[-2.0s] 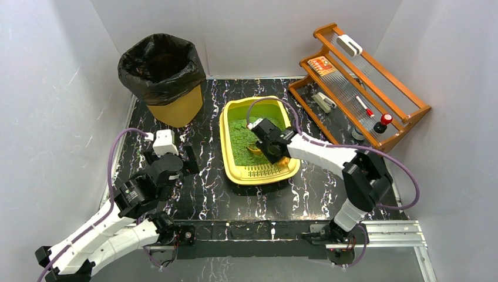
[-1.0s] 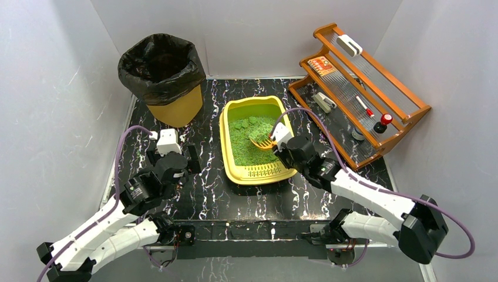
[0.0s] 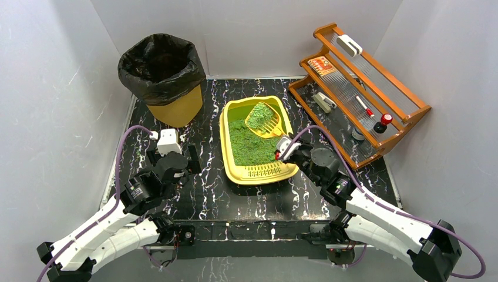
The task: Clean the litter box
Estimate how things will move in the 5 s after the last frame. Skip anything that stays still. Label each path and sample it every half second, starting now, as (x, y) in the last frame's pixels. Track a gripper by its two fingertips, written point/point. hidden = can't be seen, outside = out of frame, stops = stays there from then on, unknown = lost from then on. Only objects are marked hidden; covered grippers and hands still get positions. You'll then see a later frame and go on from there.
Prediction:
yellow slotted litter scoop: (268, 125) (267, 125) (265, 127) (263, 128) (261, 137) (261, 140) (262, 141) (263, 134) (265, 128) (268, 129) (271, 131)
green litter clumps: (259, 118) (259, 119) (259, 120) (259, 122) (256, 130) (257, 134) (258, 136) (259, 129) (262, 124) (264, 126) (266, 128)
robot's right gripper: (284, 138)/(289, 133) (284, 137)/(289, 131) (278, 141)/(284, 136) (273, 147)/(279, 143) (269, 153)/(274, 151) (268, 155)/(273, 155) (268, 155)/(274, 154) (277, 143)/(283, 138) (283, 141)/(286, 134) (284, 140)/(286, 134) (288, 141)/(290, 134)

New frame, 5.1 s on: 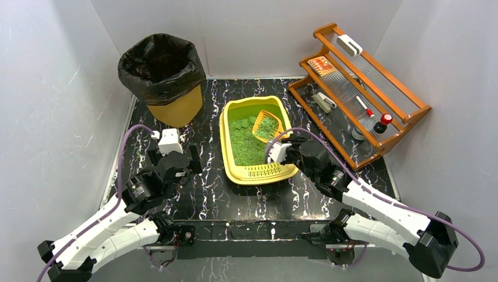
yellow slotted litter scoop: (272, 131) (270, 141) (268, 145) (267, 146) (268, 142) (267, 137) (266, 132) (265, 132) stops
green litter clumps: (266, 129) (261, 138) (260, 141) (259, 141) (261, 137) (260, 133) (259, 130) stops
robot's right gripper: (288, 141)/(290, 134) (280, 147)/(284, 141) (279, 150)/(284, 145) (274, 156)/(280, 153) (276, 156)/(282, 153) (283, 146)/(288, 140) (282, 146)/(286, 140) (275, 146)/(281, 142) (268, 152)/(273, 150) (268, 150)/(272, 150) (267, 146)/(272, 147)

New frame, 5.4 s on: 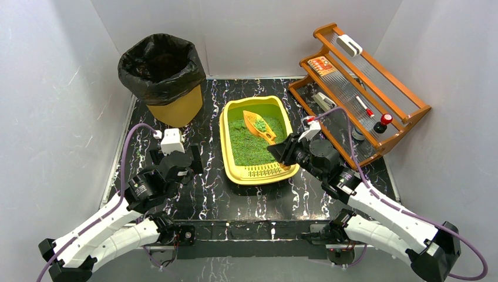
green litter clumps: (260, 125) (259, 130) (259, 132) (260, 127) (260, 125) (261, 131) (262, 137) (260, 136) (258, 137) (257, 134) (255, 129)
robot's left gripper: (175, 158)/(200, 156) (174, 158)/(199, 156) (174, 158)/(199, 156) (175, 158)/(200, 156) (175, 158)/(200, 157) (175, 158)/(200, 156) (175, 158)/(200, 156) (175, 158)/(200, 156) (176, 158)/(201, 157) (176, 161)/(200, 158) (169, 142)/(190, 134)
robot's right gripper: (269, 146)/(274, 146) (277, 143)/(281, 136) (281, 137)/(283, 131) (279, 139)/(283, 132) (273, 147)/(279, 144) (270, 151)/(276, 150) (279, 146)/(283, 140) (286, 142)/(288, 135) (282, 146)/(287, 141) (275, 153)/(280, 149) (279, 141)/(284, 135)

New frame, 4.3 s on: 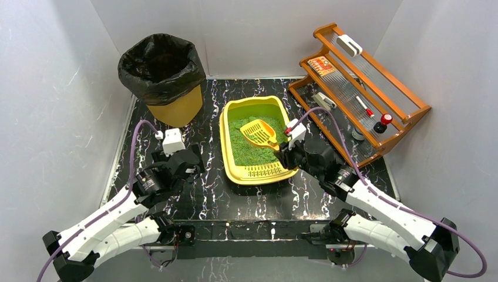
yellow slotted litter scoop: (262, 136) (263, 128) (265, 125) (266, 127) (268, 128) (267, 128) (265, 126) (263, 122) (261, 119) (259, 118) (251, 109)
yellow bin with black liner: (163, 79) (163, 79) (163, 79) (163, 79) (163, 79) (165, 80) (167, 80) (168, 81) (170, 81) (171, 85) (172, 102)
green litter clumps: (258, 136) (255, 131) (255, 129) (256, 131) (257, 132) (256, 131) (255, 130) (253, 127) (251, 124) (249, 123) (240, 116)
robot's left gripper: (176, 161)/(199, 158) (169, 139)/(189, 130) (148, 98)/(161, 86) (134, 88)/(141, 74) (142, 88)/(147, 78) (144, 87)/(147, 83) (140, 80)/(141, 80) (141, 89)/(147, 82) (145, 86)/(145, 86) (141, 87)/(142, 87) (145, 107)/(145, 106)
robot's right gripper: (275, 152)/(280, 148) (280, 140)/(285, 134) (282, 141)/(287, 135) (284, 143)/(290, 136) (285, 145)/(290, 138) (283, 144)/(288, 138) (284, 137)/(289, 130) (282, 135)/(287, 128) (281, 136)/(286, 129) (278, 133)/(282, 126) (267, 116)/(272, 109)

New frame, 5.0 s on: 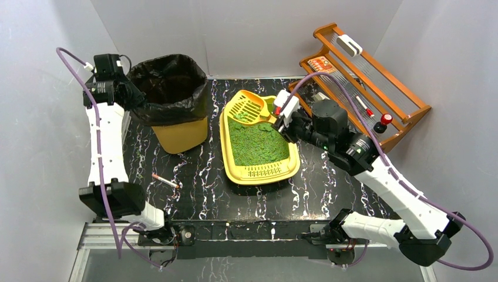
yellow slotted litter scoop: (251, 110) (232, 89) (214, 81) (196, 82) (192, 82) (190, 83) (188, 80) (188, 81) (188, 83) (188, 85) (192, 74)
yellow bin with black liner: (171, 101) (182, 113) stops
green litter clumps: (240, 116) (223, 97) (208, 89) (192, 91) (187, 92) (184, 116) hidden hidden hidden hidden hidden
robot's left gripper: (141, 101)/(142, 101) (149, 110)/(152, 108) (137, 109)/(153, 95) (107, 103)/(126, 82) (96, 105)/(118, 85) (97, 107)/(120, 87) (110, 100)/(131, 84) (132, 93)/(148, 79) (132, 83)/(147, 69) (141, 86)/(156, 71) (132, 88)/(150, 71)
robot's right gripper: (272, 125)/(276, 118) (254, 101)/(258, 93) (235, 86)/(235, 78) (216, 81)/(212, 76) (213, 75)/(209, 71) (209, 83)/(203, 79) (207, 82)/(202, 78) (208, 80)/(203, 76) (206, 82)/(201, 78) (205, 81)/(200, 78) (214, 72)/(210, 68)

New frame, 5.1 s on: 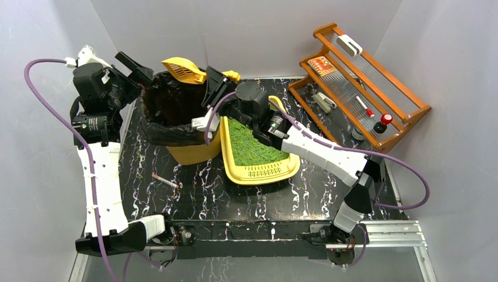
yellow slotted litter scoop: (193, 72) (222, 96) (253, 125) (273, 141) (275, 145) (275, 145) (273, 143) stops
robot's left gripper: (133, 87)/(151, 70) (124, 101)/(145, 85) (127, 107)/(150, 93) stops
robot's right gripper: (212, 73)/(208, 69) (242, 78)/(242, 70) (262, 111)/(267, 104) (273, 142)/(279, 137) (279, 150)/(286, 147) (279, 148)/(286, 145) (278, 148)/(284, 145) (277, 147)/(283, 145) (274, 143)/(281, 140) stops

